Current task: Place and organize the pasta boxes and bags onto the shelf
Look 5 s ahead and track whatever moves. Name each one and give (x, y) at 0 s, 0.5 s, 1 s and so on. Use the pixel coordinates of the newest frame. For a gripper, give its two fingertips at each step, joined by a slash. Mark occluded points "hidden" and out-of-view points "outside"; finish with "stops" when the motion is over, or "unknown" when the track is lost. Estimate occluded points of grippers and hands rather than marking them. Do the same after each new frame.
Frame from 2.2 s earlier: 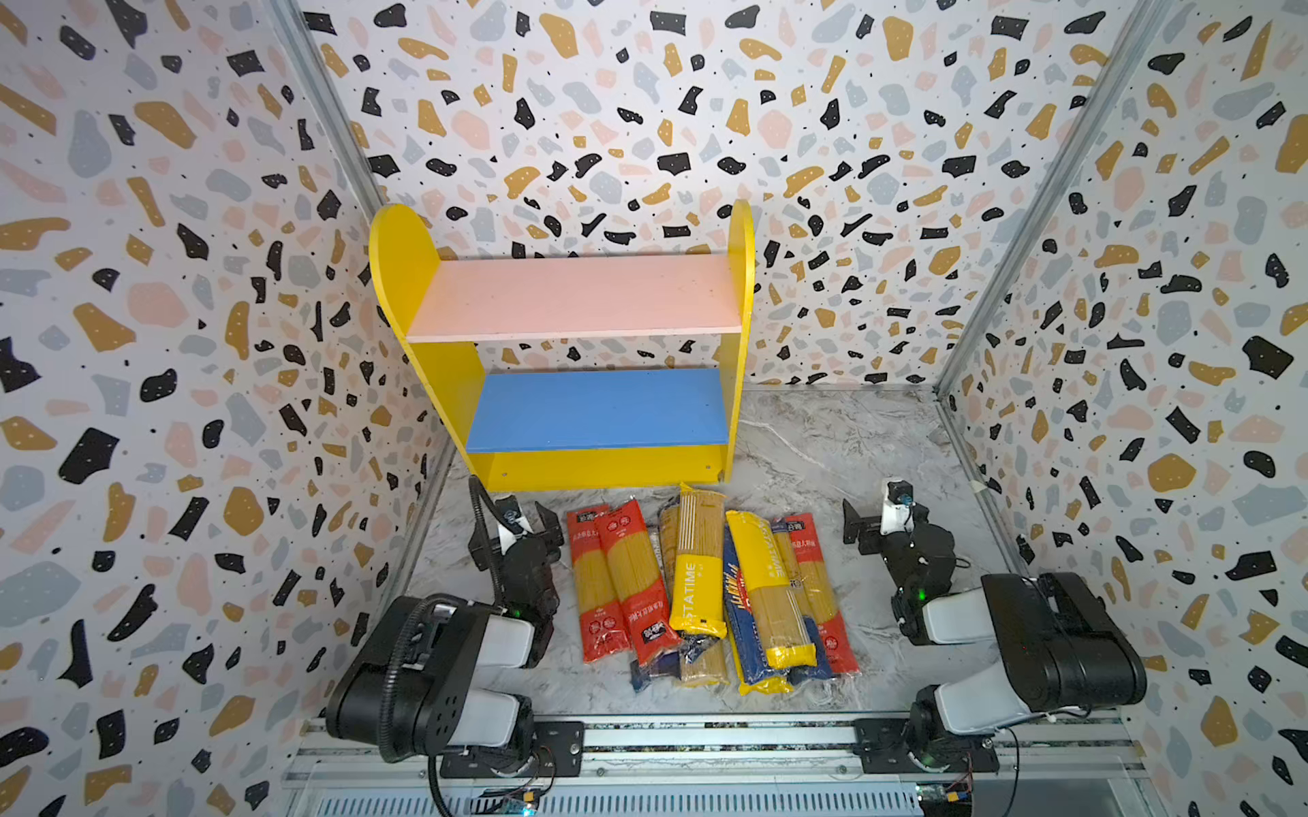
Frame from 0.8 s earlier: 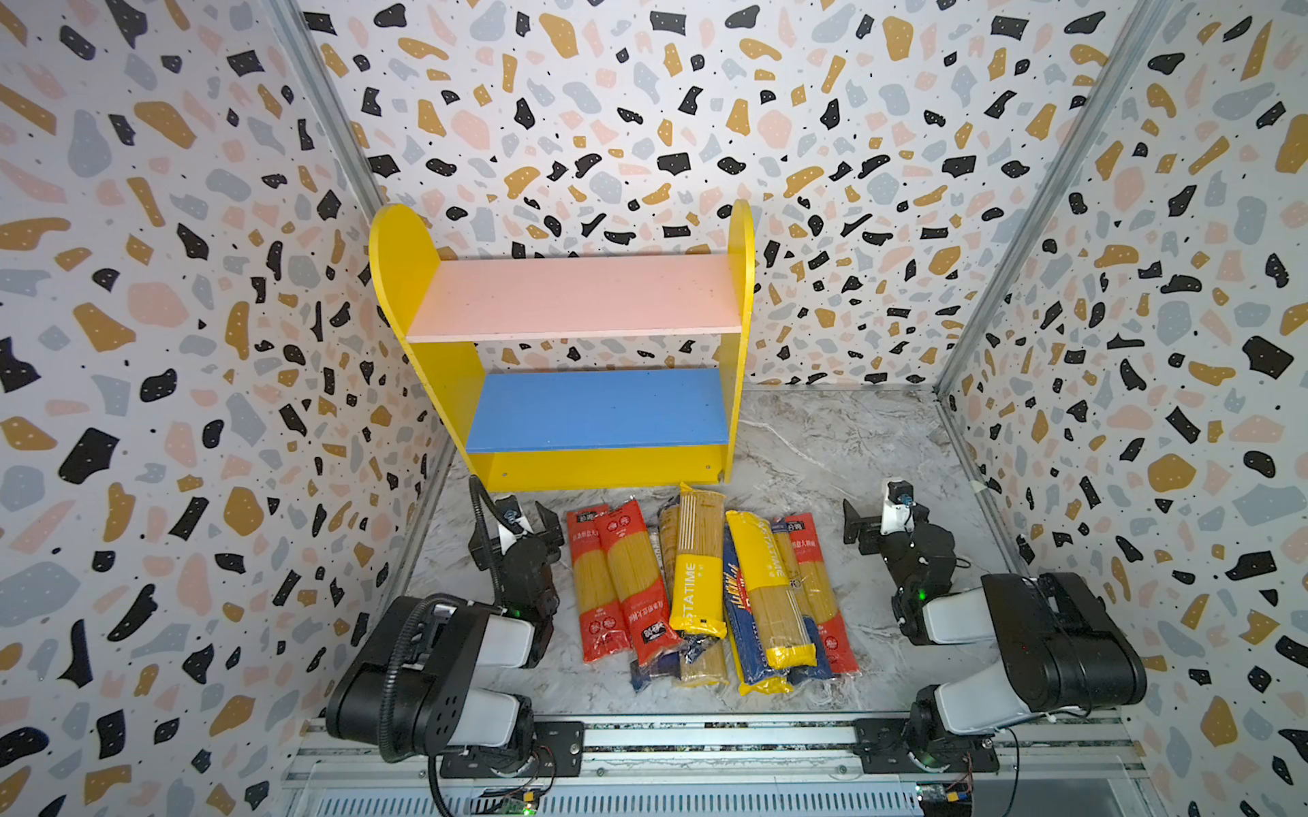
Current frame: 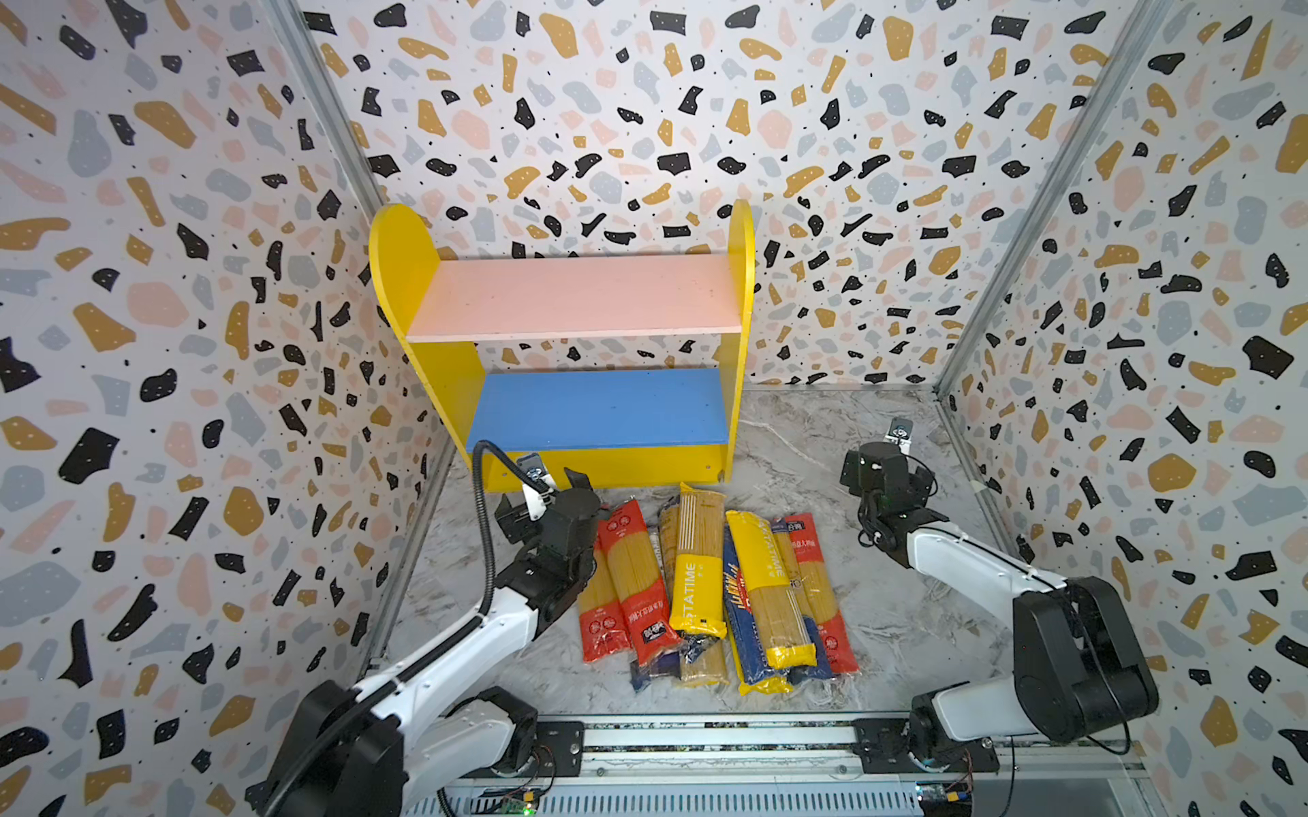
red spaghetti bag: (638, 582) (638, 582) (638, 582) (638, 582) (637, 582) (636, 582) (623, 580) (598, 561) (601, 535) (627, 480) (644, 450)
robot's left gripper: (508, 498)/(561, 473) (573, 549)/(625, 529) (614, 608)/(666, 591) (614, 620)/(663, 599) (628, 614)/(666, 597) (637, 611)/(662, 600) (624, 598)/(637, 593) (591, 584)/(603, 581) (589, 572)/(601, 570) (627, 509)/(639, 508) (652, 469)/(663, 468)
robot's right gripper: (862, 456)/(913, 471) (836, 482)/(890, 491) (833, 489)/(887, 497) (824, 499)/(877, 507) (821, 503)/(873, 509) (820, 504)/(873, 511) (816, 507)/(867, 512) (814, 502)/(866, 507) (812, 502)/(864, 507) (816, 496)/(867, 502) (804, 496)/(851, 496)

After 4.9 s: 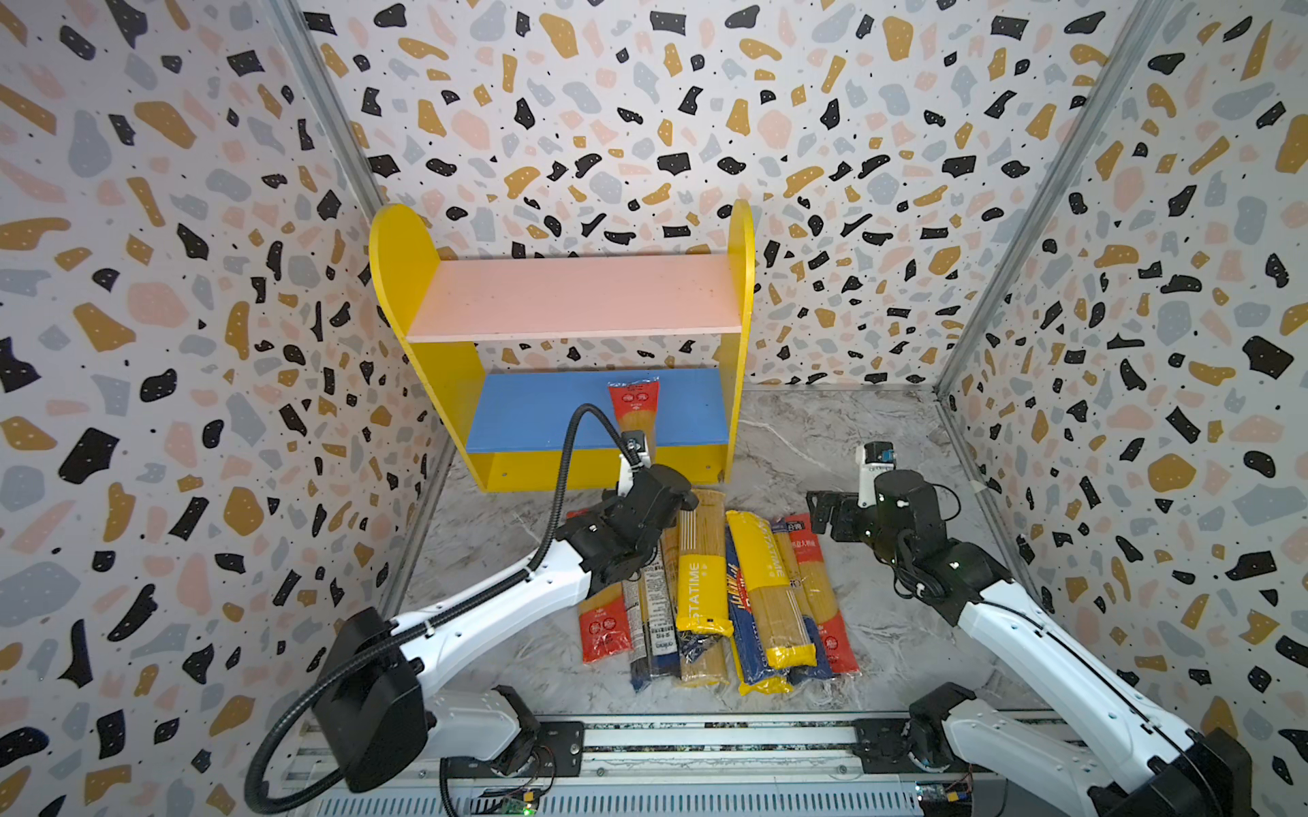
red spaghetti bag: (636, 455) (676, 429) (685, 419) (693, 410) (699, 402) stops
robot's left gripper: (639, 480)/(650, 479) (677, 446)/(687, 445) (686, 433)/(696, 432) (693, 425)/(703, 423) (701, 414)/(711, 412) (691, 397)/(728, 387) (688, 402)/(728, 391) (667, 460)/(713, 451) (670, 553)/(725, 557) (675, 589)/(729, 594) (686, 591)/(729, 596)
robot's right gripper: (808, 496)/(857, 498) (777, 509)/(822, 499) (777, 504)/(824, 495) (780, 501)/(828, 492) (784, 499)/(833, 490) (788, 499)/(838, 491) (790, 502)/(840, 496) (785, 509)/(837, 501) (786, 524)/(842, 518) (768, 595)/(822, 578) (791, 589)/(843, 578)

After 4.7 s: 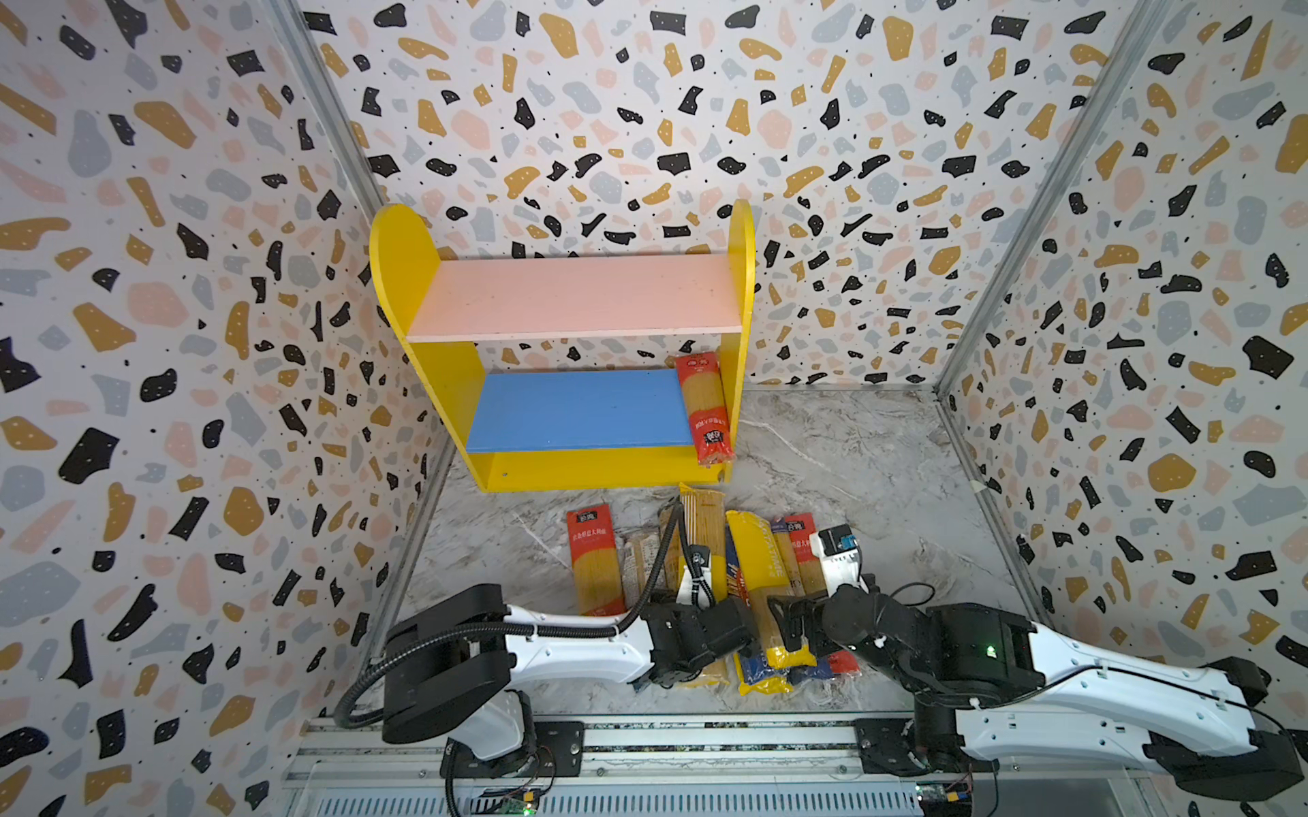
yellow spaghetti bag: (703, 560) (705, 562) (699, 564) (690, 564) (687, 561) (692, 558) (690, 554) (666, 558) (645, 528) (626, 489) (630, 446)
robot's left gripper: (676, 593)/(729, 599) (691, 589)/(723, 593) (674, 586)/(704, 590) (655, 587)/(681, 592) (672, 581)/(693, 586) (673, 581)/(712, 592) (679, 572)/(701, 578) (644, 588)/(665, 594) (624, 578)/(647, 583) (612, 531)/(635, 531) (630, 468)/(652, 465)
robot's right gripper: (771, 598)/(825, 583) (788, 591)/(841, 580) (778, 590)/(833, 577) (762, 578)/(817, 564) (757, 571)/(811, 559) (764, 570)/(818, 559) (771, 569)/(824, 559) (762, 569)/(815, 558) (757, 567)/(810, 554) (757, 557)/(809, 544) (775, 536)/(828, 528)

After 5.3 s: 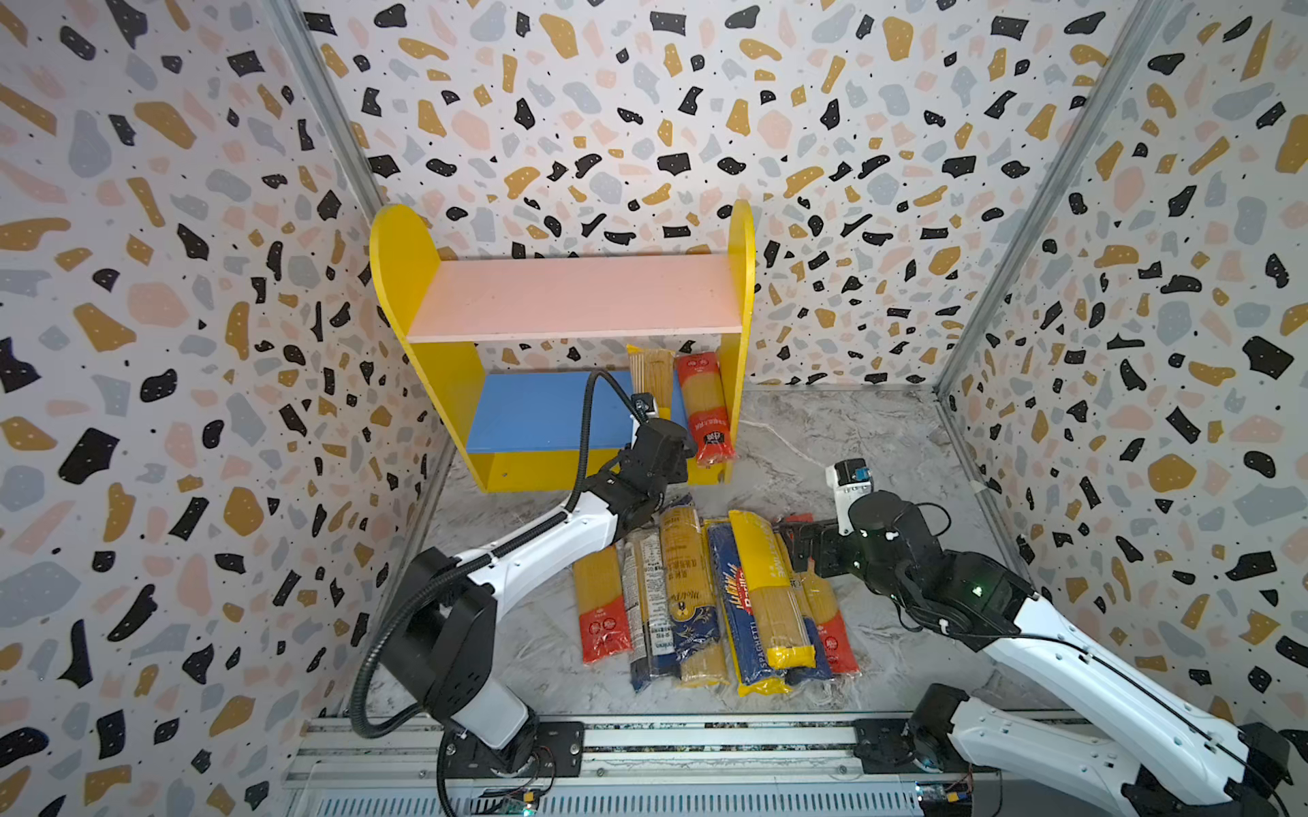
robot's left gripper: (648, 445)/(668, 442) (654, 434)/(673, 431) (652, 418)/(689, 410) (637, 424)/(676, 414) (580, 524)/(623, 510) (574, 589)/(616, 572) (572, 624)/(616, 605) (574, 620)/(623, 600) (594, 603)/(606, 598) (594, 606)/(605, 603) (591, 577)/(602, 574)
robot's right gripper: (783, 527)/(835, 520) (794, 518)/(846, 514) (795, 515)/(847, 513) (792, 514)/(842, 512) (766, 532)/(815, 523) (736, 559)/(784, 545) (732, 559)/(780, 544) (746, 558)/(793, 545) stops

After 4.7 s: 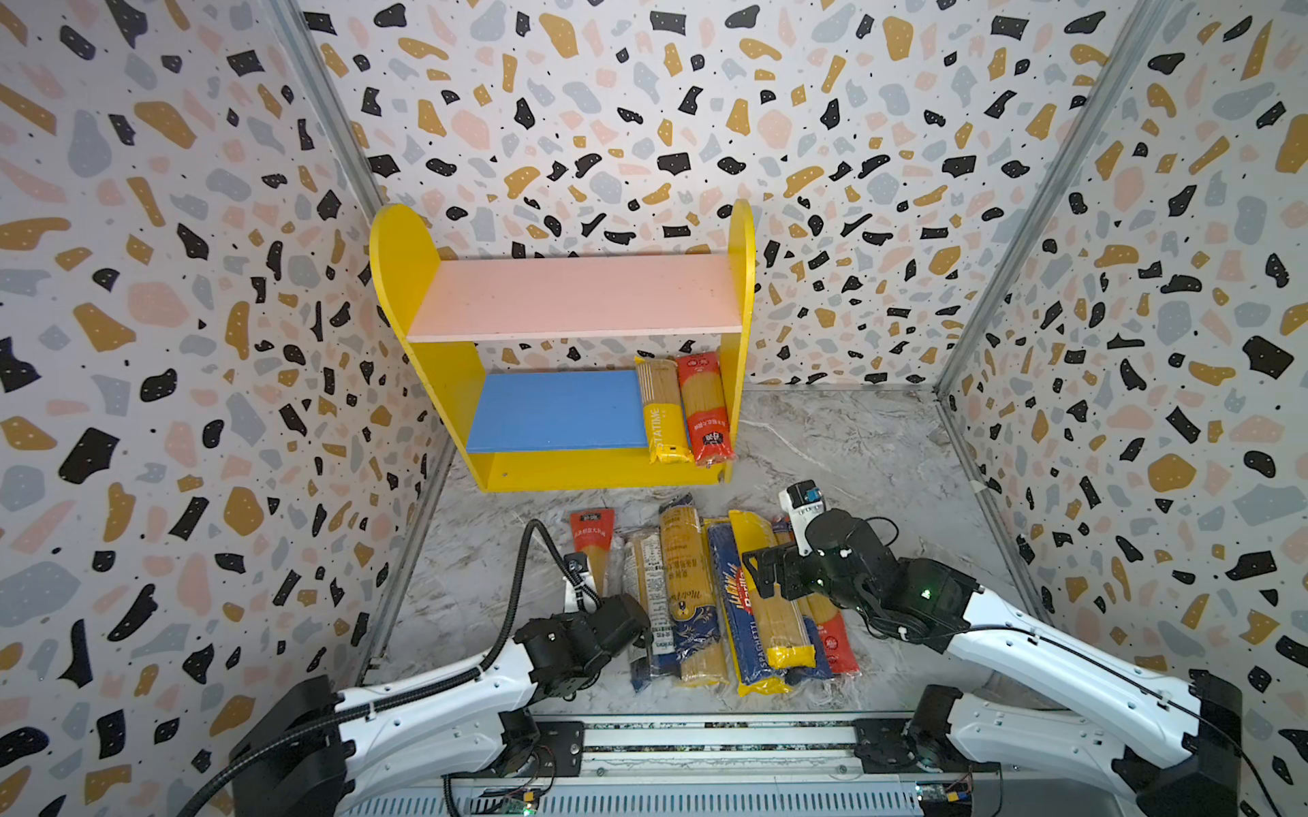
red spaghetti bag: (591, 586) (591, 545) (586, 495) (600, 453) (614, 429) (622, 417) stops
robot's left gripper: (589, 604)/(600, 601) (590, 564)/(602, 562) (581, 520)/(592, 518) (597, 476)/(607, 475) (619, 447)/(629, 446) (619, 427)/(628, 425) (608, 409)/(637, 401) (603, 414)/(634, 404) (585, 463)/(627, 449) (611, 527)/(666, 524) (613, 580)/(666, 578)
robot's right gripper: (745, 556)/(793, 543) (745, 551)/(794, 538) (748, 550)/(797, 537) (757, 532)/(807, 521) (739, 498)/(788, 484) (719, 478)/(769, 464) (726, 473)/(774, 461) (724, 473)/(773, 461) (716, 500)/(764, 487) (692, 562)/(742, 539) (696, 589)/(749, 566)

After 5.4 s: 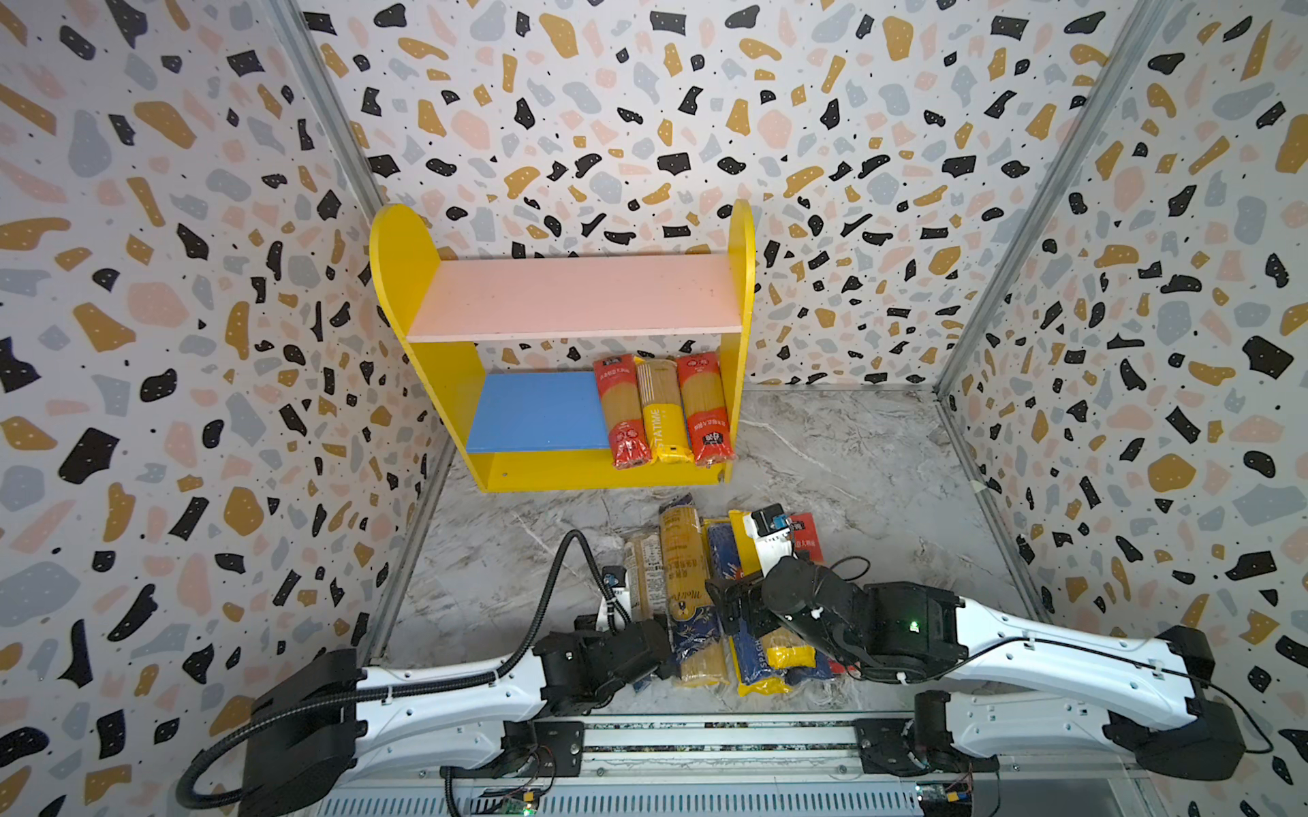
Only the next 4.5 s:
clear and navy spaghetti bag with white label: (650, 607) (650, 607) (642, 607) (641, 607) (642, 607) (635, 599) (624, 579) (612, 559) (597, 524) (578, 466)
robot's left gripper: (609, 618)/(662, 615) (617, 636)/(670, 635) (597, 644)/(650, 635) (605, 639)/(659, 633) (610, 639)/(663, 636) (627, 631)/(643, 630) (620, 633)/(634, 633) (615, 600)/(630, 599) (585, 539)/(601, 536) (573, 493)/(588, 491)
robot's right gripper: (709, 581)/(763, 560) (727, 541)/(779, 527) (717, 541)/(766, 525) (723, 539)/(770, 524) (733, 536)/(780, 522) (735, 536)/(782, 523) (734, 538)/(780, 523) (736, 532)/(782, 517) (737, 531)/(783, 515) (749, 528)/(796, 515)

